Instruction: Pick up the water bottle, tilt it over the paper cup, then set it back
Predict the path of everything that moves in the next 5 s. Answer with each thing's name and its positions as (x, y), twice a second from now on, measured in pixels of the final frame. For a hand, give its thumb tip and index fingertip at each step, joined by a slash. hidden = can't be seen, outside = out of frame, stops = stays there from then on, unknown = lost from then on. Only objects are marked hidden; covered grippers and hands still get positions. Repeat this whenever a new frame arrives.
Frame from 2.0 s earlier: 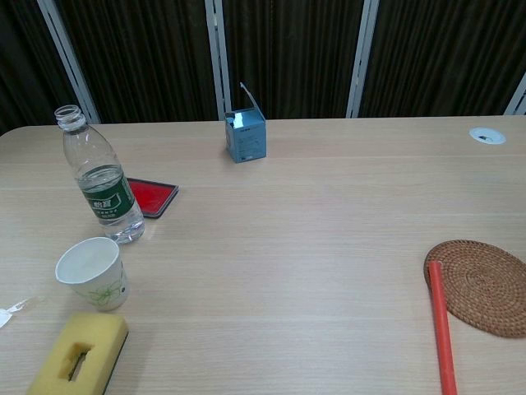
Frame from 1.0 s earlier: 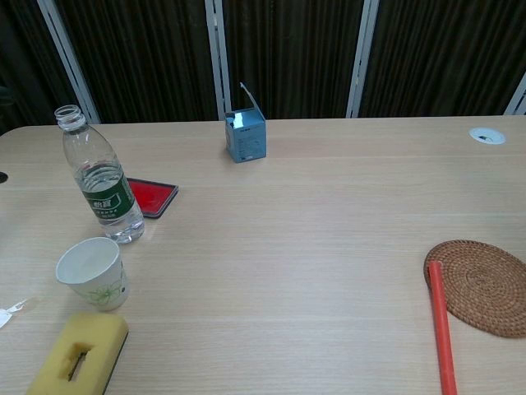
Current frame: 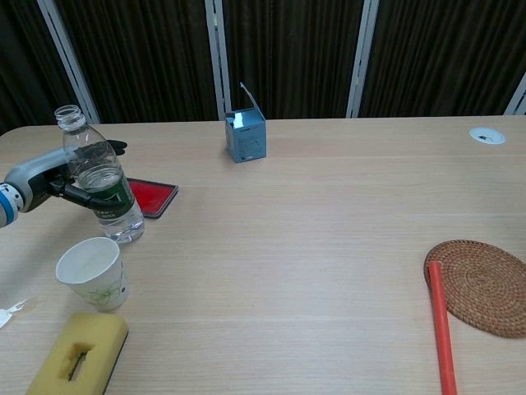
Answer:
clear water bottle with green label: (102, 180) (109, 178) (108, 167) (80, 140) (3, 150) (3, 175) (31, 201) (33, 204) (30, 208) (29, 206) (28, 204)
black and grey robot hand: (124, 205)/(127, 145) (138, 206)/(139, 159) (138, 189)/(139, 168) (110, 167)/(116, 144) (21, 187)/(39, 152) (7, 216)/(33, 181) (38, 229)/(70, 184) (32, 230)/(67, 186) (25, 229)/(65, 188) (21, 222)/(65, 184) (19, 217)/(65, 181)

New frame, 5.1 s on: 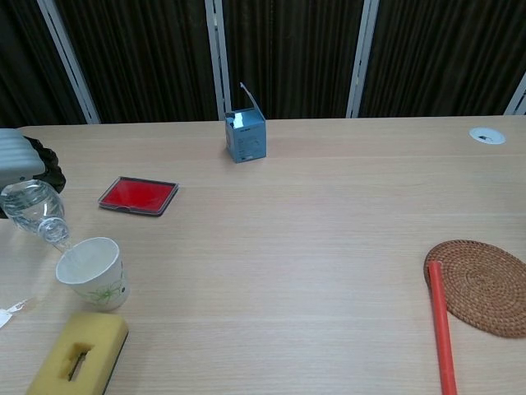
clear water bottle with green label: (28, 204) (31, 202) (38, 193) (49, 158) (99, 134) (151, 153) (164, 168) (165, 183) (161, 189) stops
black and grey robot hand: (19, 216)/(65, 181) (22, 216)/(68, 179) (30, 214)/(75, 172) (64, 197)/(85, 158) (126, 167)/(137, 142) (179, 183)/(185, 160) (189, 194)/(193, 174) (191, 207)/(198, 189) (184, 220)/(199, 171) (163, 211)/(177, 145) (105, 183)/(124, 111)

